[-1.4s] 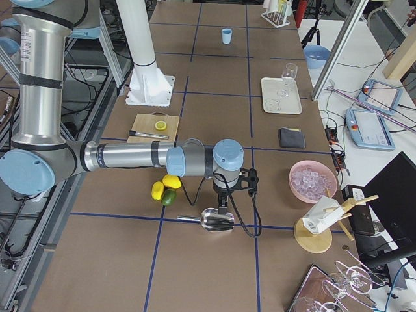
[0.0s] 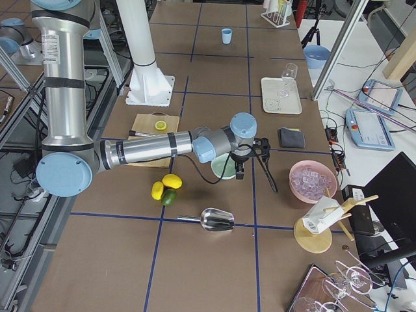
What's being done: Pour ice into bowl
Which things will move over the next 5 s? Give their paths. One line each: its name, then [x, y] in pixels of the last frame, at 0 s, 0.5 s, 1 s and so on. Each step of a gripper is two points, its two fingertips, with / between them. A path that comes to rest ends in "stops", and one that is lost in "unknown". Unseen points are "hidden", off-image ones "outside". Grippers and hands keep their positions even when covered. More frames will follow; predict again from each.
pale green bowl: [225, 166] [225, 166] [225, 166] [227, 158] [233, 136] [239, 115] [238, 90] [232, 72] [225, 67] [221, 65] [219, 65]
robot's left gripper: outside outside/[231, 3] outside/[229, 3] [230, 1]/[228, 6] [226, 14]/[225, 18] [220, 22]/[219, 27] [218, 27]/[217, 33] [221, 30]/[221, 37] [222, 32]/[223, 38] [225, 33]/[226, 39] [228, 31]/[229, 37]
robot's right gripper: [238, 156]/[238, 176] [233, 165]/[232, 183] [226, 173]/[224, 191] [225, 174]/[224, 183] [223, 171]/[223, 172] [229, 140]/[229, 141] [236, 92]/[235, 93] [225, 78]/[225, 79] [220, 74]/[220, 74] [219, 71]/[219, 72] [215, 72]/[215, 72]

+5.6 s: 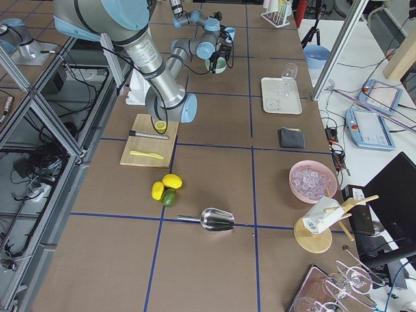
light blue cup: [229, 34] [234, 31] [238, 27] [242, 24] [240, 26] [238, 29] [233, 35] [228, 42] stops
robot's left gripper: [230, 33]/[231, 39] [234, 33]/[234, 38] [244, 24]/[243, 30] [245, 22]/[244, 28] [245, 22]/[244, 27] [242, 27]/[240, 33] [234, 33]/[232, 40] [230, 40]/[228, 49] stops
robot's right gripper: [214, 72]/[213, 72] [216, 71]/[216, 72] [218, 73]/[218, 74] [220, 67]/[218, 74] [223, 66]/[220, 78] [224, 77]/[222, 90] [224, 84]/[222, 97] stops

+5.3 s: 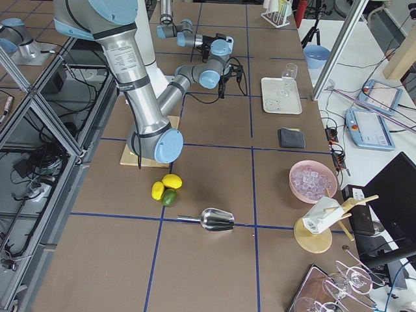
light blue cup: [228, 44] [228, 42] [227, 42] [227, 41] [227, 36] [226, 30] [228, 25] [231, 20] [233, 16] [233, 17] [232, 19]
robot's left gripper: [232, 42]/[229, 49] [232, 41]/[230, 48] [232, 41]/[230, 48] [231, 42]/[228, 49] [229, 38]/[223, 46] [233, 28]/[226, 37] [239, 16]/[233, 26] [239, 14]/[234, 23] [237, 15]/[234, 23] [236, 18]/[233, 25] [235, 20]/[233, 27]
robot's right gripper: [224, 84]/[222, 97] [224, 83]/[222, 96] [224, 83]/[222, 96] [224, 82]/[222, 95] [224, 79]/[222, 92] [223, 75]/[221, 89] [221, 67]/[218, 80] [221, 62]/[217, 74] [223, 66]/[220, 77] [220, 70]/[217, 78] [218, 72]/[218, 72]

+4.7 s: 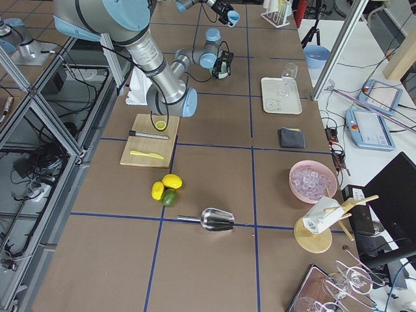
pale green bowl: [220, 70] [224, 69] [228, 69] [231, 72] [232, 83] [232, 87] [231, 90] [231, 90] [231, 92] [222, 116] [218, 141]
light blue cup: [233, 18] [232, 20] [231, 23] [229, 27] [226, 33] [225, 36] stops
robot's left gripper: [236, 19]/[233, 26] [235, 20]/[233, 26] [234, 21]/[233, 26] [229, 27]/[229, 31] [228, 33]/[228, 38] [228, 35]/[227, 40] [226, 34]/[225, 40] [226, 32]/[224, 37] [228, 27]/[226, 32] [237, 15]/[234, 22] [247, 3]/[243, 11]
robot's right gripper: [218, 73]/[217, 75] [221, 69]/[221, 69] [228, 71]/[228, 71] [231, 83]/[231, 83] [232, 91]/[231, 92] [230, 98]/[230, 98] [230, 98]/[230, 99] [230, 98]/[230, 99] [229, 101]/[229, 102] [219, 122]/[219, 123] [217, 154]/[216, 155]

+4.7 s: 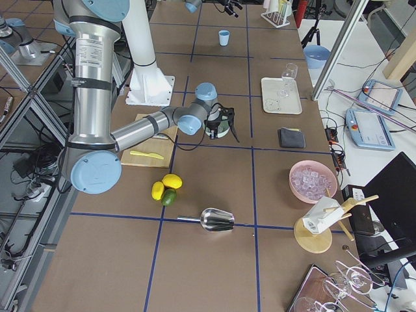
pale green bowl: [217, 127] [219, 153] [219, 161] [219, 166] stops
robot's left gripper: [242, 9]/[238, 17] [249, 2]/[244, 10] [249, 2]/[244, 10] [251, 0]/[247, 9] outside/[250, 3] outside outside/[235, 1] outside stops
robot's right gripper: [216, 136]/[216, 137] [218, 168]/[218, 169] [220, 177]/[219, 186] [224, 176]/[225, 194] [232, 178]/[237, 198] [225, 185]/[228, 207] [229, 187]/[233, 209] [229, 186]/[233, 209] [230, 185]/[233, 207] [227, 193]/[229, 216] [226, 197]/[227, 220]

